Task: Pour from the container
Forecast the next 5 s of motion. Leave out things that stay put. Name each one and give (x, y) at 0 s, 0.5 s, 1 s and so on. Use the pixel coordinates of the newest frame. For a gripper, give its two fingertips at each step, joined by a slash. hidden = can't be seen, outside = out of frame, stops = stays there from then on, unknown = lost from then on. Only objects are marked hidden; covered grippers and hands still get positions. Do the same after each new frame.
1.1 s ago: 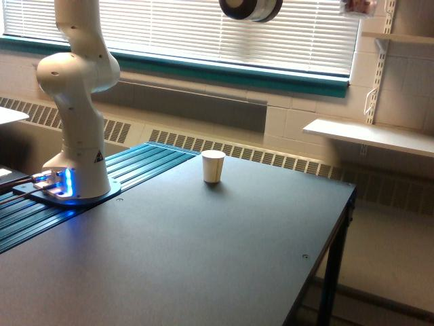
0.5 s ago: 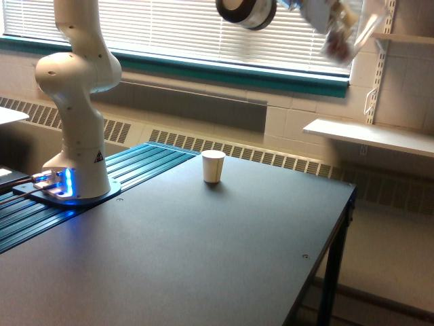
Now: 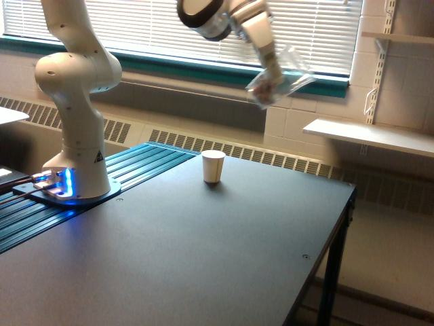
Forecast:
clear plastic container: (280, 78) (250, 92) (231, 101) (212, 103) (199, 106) (192, 116) (193, 125) (195, 128) (193, 129) (190, 130) (189, 129)
small red pieces: (264, 92) (236, 102) (220, 109) (203, 110) (190, 112) (183, 120) (184, 126) (186, 128) (183, 128) (182, 130) (194, 139)
gripper: (279, 78)/(279, 78) (245, 98)/(246, 98) (232, 100)/(232, 100) (212, 102)/(212, 101) (199, 106)/(199, 105) (192, 118)/(192, 117) (197, 125)/(197, 124) (197, 127)/(197, 126) (195, 128)/(195, 127) (192, 129)/(192, 127) (190, 128)/(191, 127)

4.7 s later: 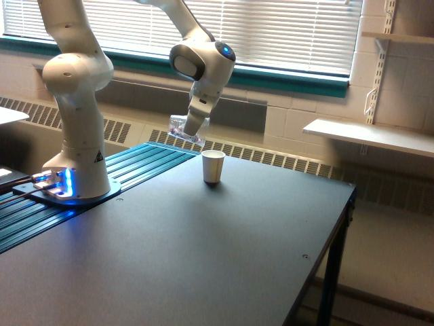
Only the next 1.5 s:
small red pieces: (182, 131) (202, 145) (203, 147) hidden

